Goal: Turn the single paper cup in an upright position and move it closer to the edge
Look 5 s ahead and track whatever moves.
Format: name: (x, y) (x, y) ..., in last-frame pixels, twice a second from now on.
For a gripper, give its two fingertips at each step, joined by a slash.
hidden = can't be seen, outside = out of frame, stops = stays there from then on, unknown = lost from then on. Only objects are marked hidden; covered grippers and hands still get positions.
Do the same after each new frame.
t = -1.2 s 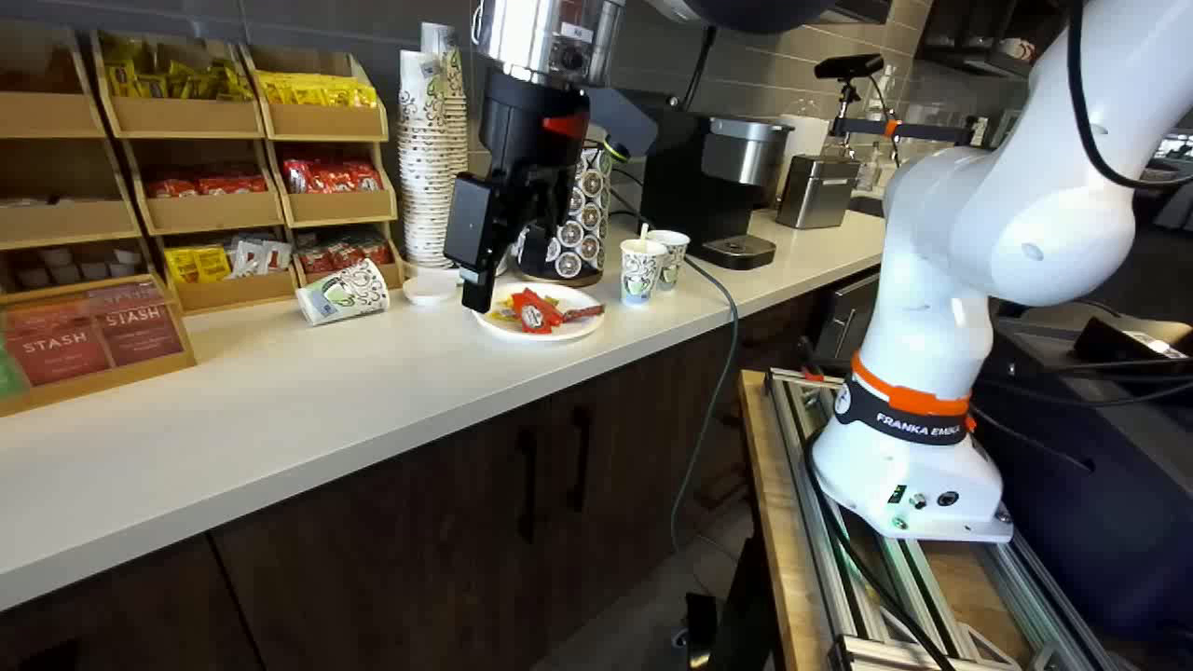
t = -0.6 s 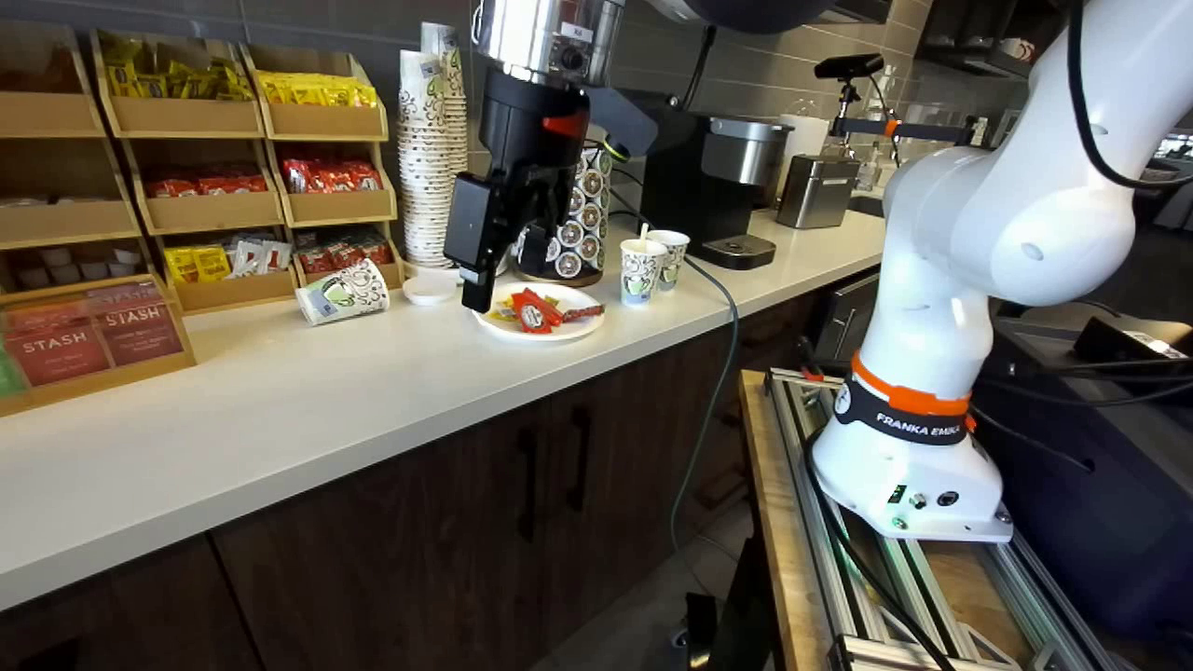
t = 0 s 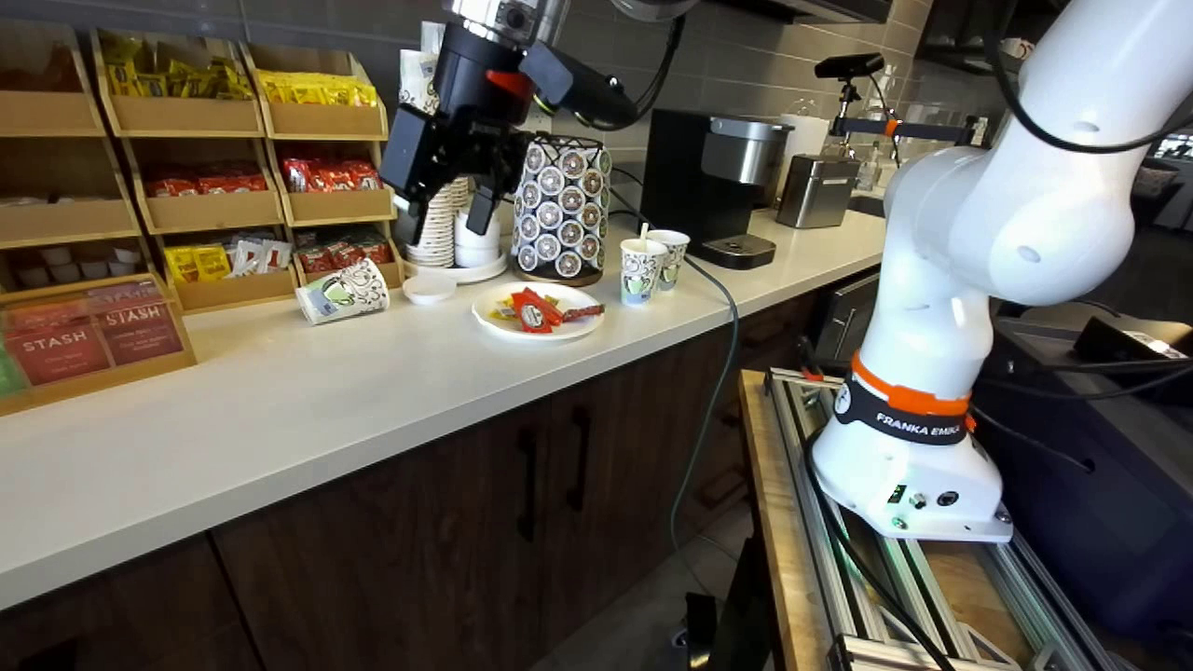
patterned paper cup: (345, 293) (345, 293) (345, 293) (345, 293) (345, 293) (345, 293) (345, 293) (347, 290) (359, 279) (371, 267) (378, 264)
gripper: (475, 235)/(413, 246) (426, 226)/(376, 229) (403, 239)/(358, 240) (405, 245)/(361, 247) (398, 245)/(351, 244) (386, 257)/(339, 252) (382, 271)/(337, 265) (371, 282)/(338, 276) (341, 274)/(334, 272) (345, 262)/(342, 261) (373, 254)/(370, 254)

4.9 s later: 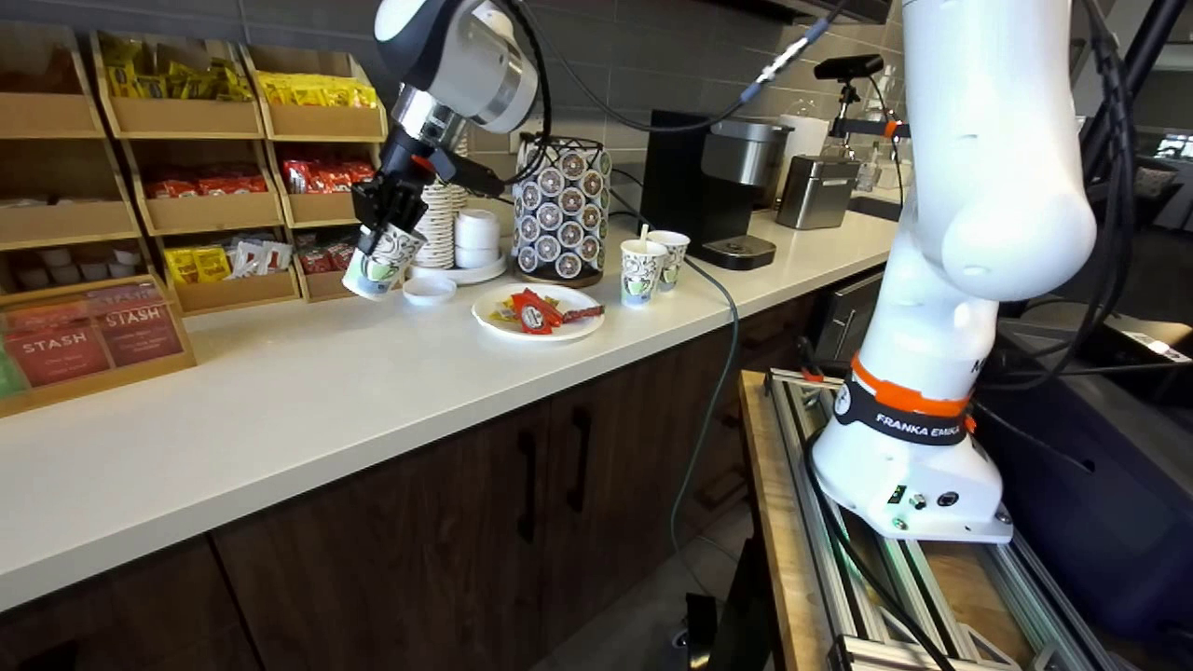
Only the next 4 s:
patterned paper cup: (380, 259) (372, 276) (363, 293) (356, 310) (351, 326) (345, 342) stops
gripper: (368, 253)/(365, 252) (362, 273)/(360, 275) (356, 301)/(355, 305) (337, 333)/(336, 337) (317, 317)/(306, 339) (376, 207)/(344, 228) (428, 195)/(400, 199) (491, 156)/(469, 150) (505, 140)/(486, 131)

